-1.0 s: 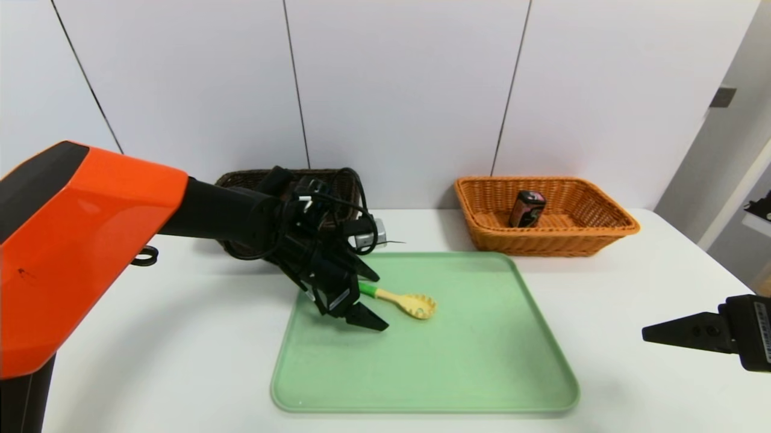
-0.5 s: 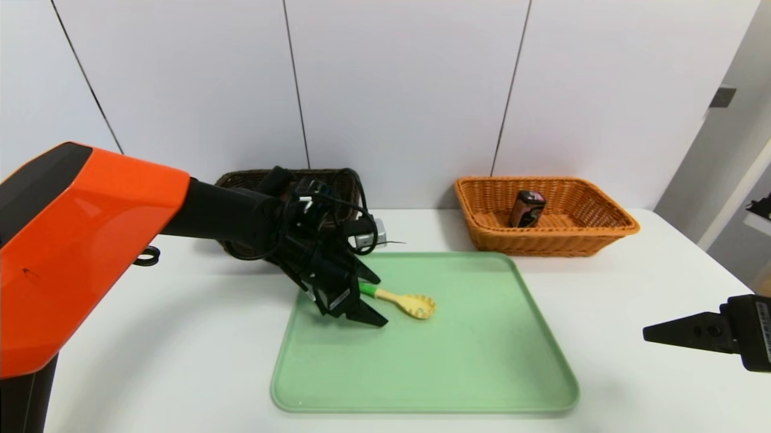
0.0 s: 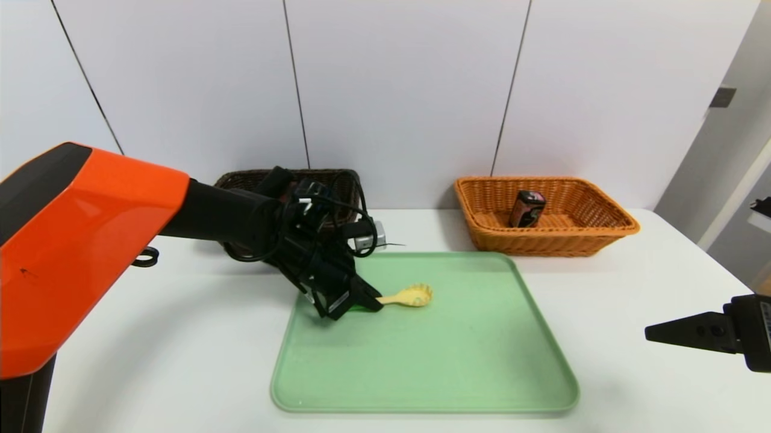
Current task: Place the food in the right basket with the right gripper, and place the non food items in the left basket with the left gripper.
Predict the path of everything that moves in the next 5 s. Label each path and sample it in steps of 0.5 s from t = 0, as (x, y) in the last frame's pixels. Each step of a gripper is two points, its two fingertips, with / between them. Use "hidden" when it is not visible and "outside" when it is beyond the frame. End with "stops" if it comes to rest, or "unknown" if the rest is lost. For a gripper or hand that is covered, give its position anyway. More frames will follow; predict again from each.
yellow pasta spoon with green handle: (385, 301) (366, 254) (347, 207) (306, 157) (312, 169) (310, 178) (308, 193) (306, 214) (306, 221) stops
robot's left gripper: (379, 302)/(380, 305) (376, 285)/(376, 288) (341, 199)/(343, 201) (303, 157)/(305, 158) (314, 171)/(316, 173) (311, 182)/(313, 183) (305, 179)/(315, 189) (294, 161)/(314, 176) (256, 183)/(288, 187) (142, 229)/(203, 230) (10, 303)/(100, 305)
robot's right gripper: (653, 337)/(732, 346) (654, 339)/(733, 348) (654, 339)/(734, 348) (657, 342)/(736, 350) (655, 342)/(734, 351) (654, 346)/(734, 355) (654, 347)/(733, 355) (656, 345)/(736, 355) (667, 319)/(744, 330) (728, 319)/outside outside

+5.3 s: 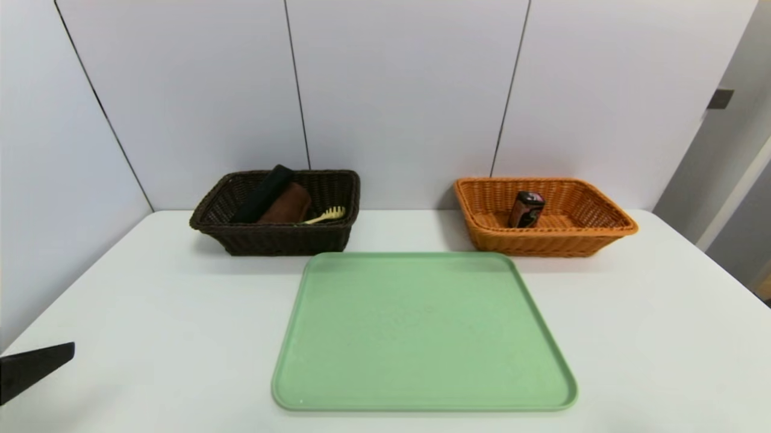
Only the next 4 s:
robot's left gripper: outside/(68, 351) outside outside outside outside outside outside outside outside

